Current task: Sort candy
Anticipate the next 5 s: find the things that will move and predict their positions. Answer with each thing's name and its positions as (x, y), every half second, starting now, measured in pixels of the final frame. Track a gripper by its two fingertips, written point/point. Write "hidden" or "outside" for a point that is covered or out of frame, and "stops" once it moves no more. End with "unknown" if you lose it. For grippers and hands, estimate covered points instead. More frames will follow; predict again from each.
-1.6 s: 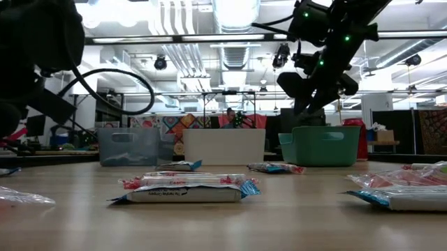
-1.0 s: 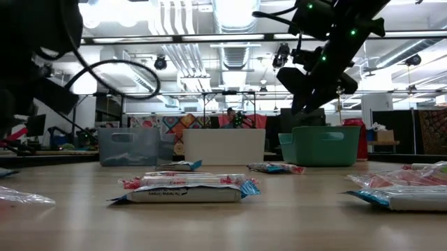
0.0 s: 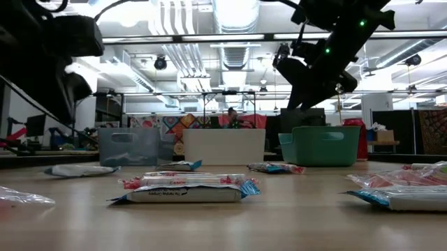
white candy bar with blue ends: (82, 170) (83, 170) (83, 169) (90, 152) (111, 118) (128, 117) (128, 143) (127, 158) stops
robot's left gripper: (70, 122)/(69, 121) (88, 149)/(76, 147) (79, 172)/(71, 176) (69, 175)/(69, 175) (123, 102)/(124, 102) (135, 120)/(136, 120) (135, 125)/(139, 124) (155, 91)/(157, 88) (173, 44)/(171, 39) (179, 54)/(177, 50) (181, 54)/(179, 51)
robot's right gripper: (290, 108)/(302, 109) (290, 108)/(301, 108) (288, 107)/(300, 107) (288, 106)/(299, 107) (288, 107)/(299, 107) (287, 106)/(299, 107) (283, 102)/(294, 105) (289, 97)/(300, 109) (373, 112)/(390, 122) outside outside

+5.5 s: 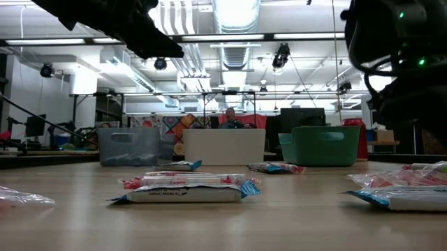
green candy in clear wrapper: (441, 168) (438, 164) (387, 140) (332, 118) (316, 117) hidden hidden hidden hidden hidden hidden
robot's left gripper: (181, 54)/(179, 51) (182, 54)/(180, 50) (175, 56)/(172, 50) (166, 54)/(161, 48) (163, 63)/(158, 56) (162, 75)/(153, 67) (175, 137)/(166, 142) (180, 155)/(174, 164) (182, 139)/(174, 143) (177, 72)/(167, 62) (171, 27)/(162, 7)
robot's right gripper: outside outside (425, 144)/(426, 144) (324, 113)/(325, 113) (320, 124)/(321, 124) (315, 123)/(323, 122) (303, 108)/(311, 109) (301, 105)/(309, 106) (280, 88)/(281, 95) (238, 129)/(238, 134) (179, 149)/(185, 148)

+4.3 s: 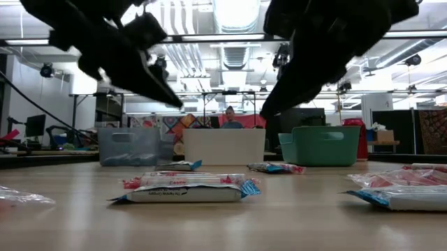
red and white candy roll: (178, 175) (179, 175) (180, 175) (182, 176) (187, 127) (197, 82) (219, 92) (230, 123) hidden hidden hidden
robot's left gripper: (179, 105)/(170, 102) (172, 38)/(163, 20) (171, 28)/(162, 8) (172, 30)/(163, 11) (172, 30)/(163, 11) (169, 6)/outside (166, 5)/outside (167, 13)/outside stops
robot's right gripper: (265, 112)/(262, 118) (193, 131)/(197, 134) (175, 168)/(182, 165) (185, 177)/(189, 175) (186, 176)/(187, 175) (201, 69)/(202, 69) (217, 102)/(217, 102) (229, 131)/(230, 131) (223, 140)/(223, 140) (214, 139)/(215, 139) (206, 139)/(207, 139)

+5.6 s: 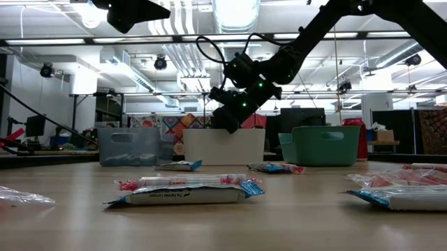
white candy bar with blue ends: hidden hidden hidden hidden hidden hidden hidden hidden (10, 95) (93, 78) (125, 102)
robot's left gripper: (167, 13)/outside (150, 41)/(145, 18) (58, 90)/(44, 59) outside outside outside outside outside outside (110, 68)/(110, 68) (141, 103)/(141, 103)
robot's right gripper: (206, 140)/(208, 139) (214, 104)/(218, 106) (225, 64)/(227, 72) (240, 62)/(240, 73) (240, 60)/(240, 72) (241, 58)/(241, 70) (239, 59)/(239, 71) (236, 58)/(237, 69) (238, 59)/(237, 69) (267, 75)/(263, 84) (286, 71)/(281, 82)

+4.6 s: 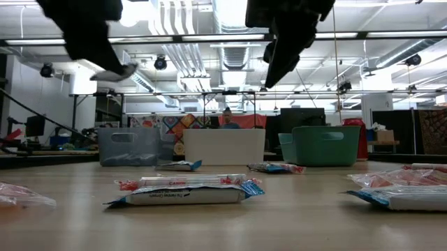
white candy bar with blue ends: (114, 74) (128, 110) (140, 141) (141, 153) stops
red and white candy roll: (427, 167) (427, 167) (427, 167) (427, 167) (427, 167) (427, 167) (423, 167) (416, 167) (346, 126) (275, 85) (233, 61)
robot's left gripper: (120, 74)/(120, 74) (147, 110)/(147, 110) (148, 136)/(148, 136) (145, 132)/(149, 131) (154, 77)/(156, 72) (155, 30)/(153, 20) (159, 31)/(158, 22) (171, 43)/(170, 33) (167, 28)/(165, 13) (168, 25)/(164, 10) (166, 28)/(163, 14)
robot's right gripper: (274, 76)/(270, 85) (287, 70)/(281, 81) (284, 68)/(279, 79) (285, 68)/(282, 80) (370, 96)/(372, 102) outside outside (431, 174)/(431, 174) (359, 97)/(358, 98) (257, 40)/(257, 40) (235, 97)/(236, 97)

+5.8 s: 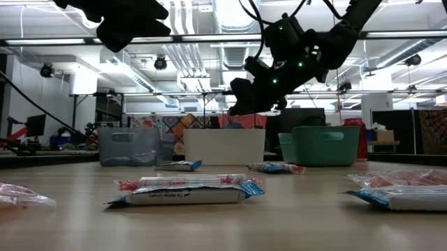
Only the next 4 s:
white candy bar with blue ends: (179, 166) (179, 166) (179, 166) (179, 166) (179, 166) (179, 166) (179, 157) (165, 116) (144, 107)
robot's left gripper: (167, 31)/(165, 19) (168, 32)/(165, 20) (175, 71)/(171, 70) (184, 130)/(179, 137) (181, 155)/(176, 167) (182, 164)/(178, 171) (180, 166)/(179, 167) (181, 105)/(180, 105) (140, 102)/(141, 103)
robot's right gripper: (232, 113)/(238, 113) (227, 76)/(233, 83) (255, 46)/(255, 60) (268, 30)/(265, 48) (265, 41)/(263, 58) (264, 41)/(262, 57) (265, 39)/(262, 56) (266, 34)/(263, 52) (264, 36)/(262, 53)

